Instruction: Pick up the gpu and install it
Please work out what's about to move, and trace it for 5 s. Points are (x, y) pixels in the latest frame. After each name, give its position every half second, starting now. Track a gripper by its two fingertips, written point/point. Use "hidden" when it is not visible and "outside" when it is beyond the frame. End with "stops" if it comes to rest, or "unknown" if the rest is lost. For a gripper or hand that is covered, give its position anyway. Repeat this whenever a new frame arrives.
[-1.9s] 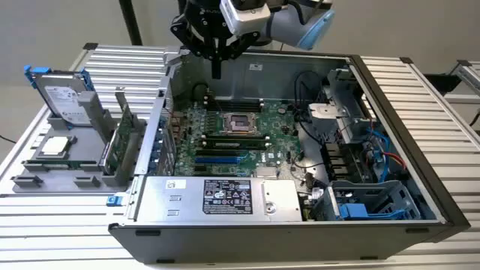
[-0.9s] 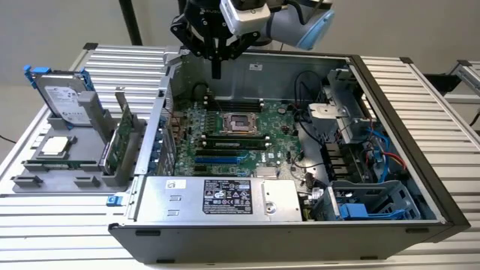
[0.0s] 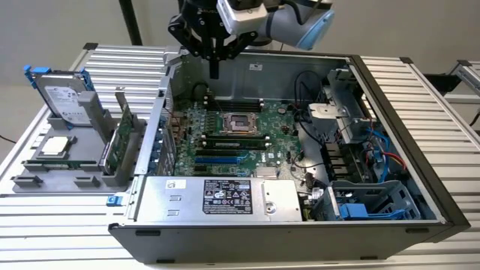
gripper: (214, 77)/(214, 77) (213, 77)/(213, 77) (212, 77)/(212, 77) (211, 77)/(211, 77) (209, 77)/(209, 77) (207, 77)/(207, 77) (205, 77)/(205, 77) (203, 76)/(203, 76) (201, 76)/(201, 76) stops

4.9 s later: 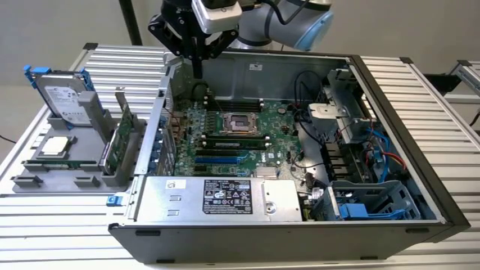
gripper: (198, 76)/(198, 76) (197, 76)/(197, 76) (195, 76)/(195, 76) (194, 76)/(194, 76) (193, 76)/(193, 76) (191, 76)/(191, 76) (188, 76)/(188, 76) (186, 76)/(186, 76) (183, 76)/(183, 76) (181, 76)/(181, 76) (178, 76)/(178, 76)

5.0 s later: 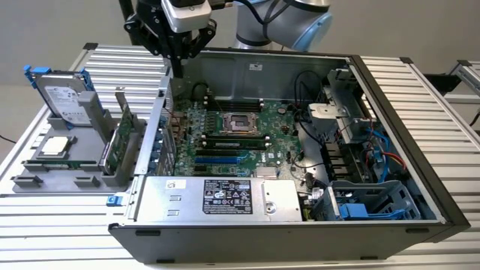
gripper: (178, 76)/(178, 76) (176, 76)/(176, 76) (173, 76)/(173, 76) (171, 76)/(171, 76) (169, 76)/(169, 76) (167, 76)/(167, 76) (165, 75)/(165, 75) (163, 75)/(163, 75) (160, 75)/(160, 75) (157, 75)/(157, 75) (153, 75)/(153, 75)

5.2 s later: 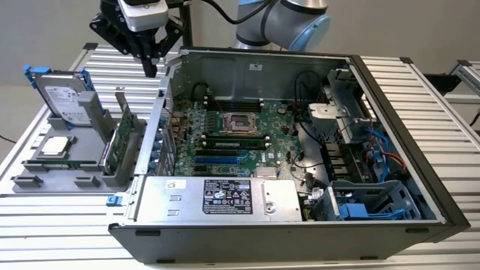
gripper: (152, 75)/(152, 75) (148, 75)/(148, 75) (145, 75)/(145, 75) (141, 75)/(141, 75) (138, 75)/(138, 75) (134, 76)/(134, 76) (131, 76)/(131, 76) (127, 76)/(127, 76) (124, 76)/(124, 76) (121, 76)/(121, 76) (119, 76)/(119, 76)

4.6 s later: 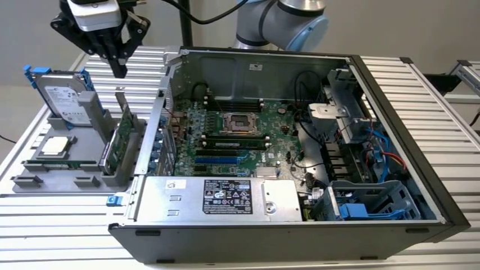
gripper: (121, 76)/(121, 76) (119, 76)/(119, 76) (117, 76)/(117, 76) (113, 76)/(113, 76) (108, 76)/(108, 76) (104, 76)/(104, 76) (99, 77)/(99, 77) (95, 77)/(95, 77) (91, 77)/(91, 77) (88, 78)/(88, 78) (86, 78)/(86, 78)

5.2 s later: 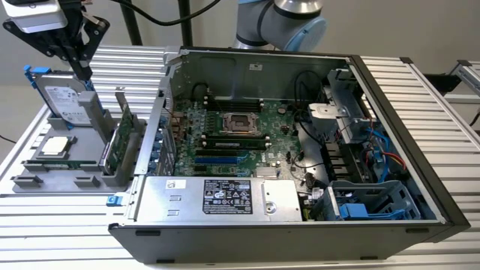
gripper: (86, 78)/(86, 78) (85, 78)/(85, 78) (85, 78)/(85, 78) (109, 72)/(53, 70) (109, 72)/(53, 70) (110, 73)/(53, 71) (110, 74)/(54, 72) stops

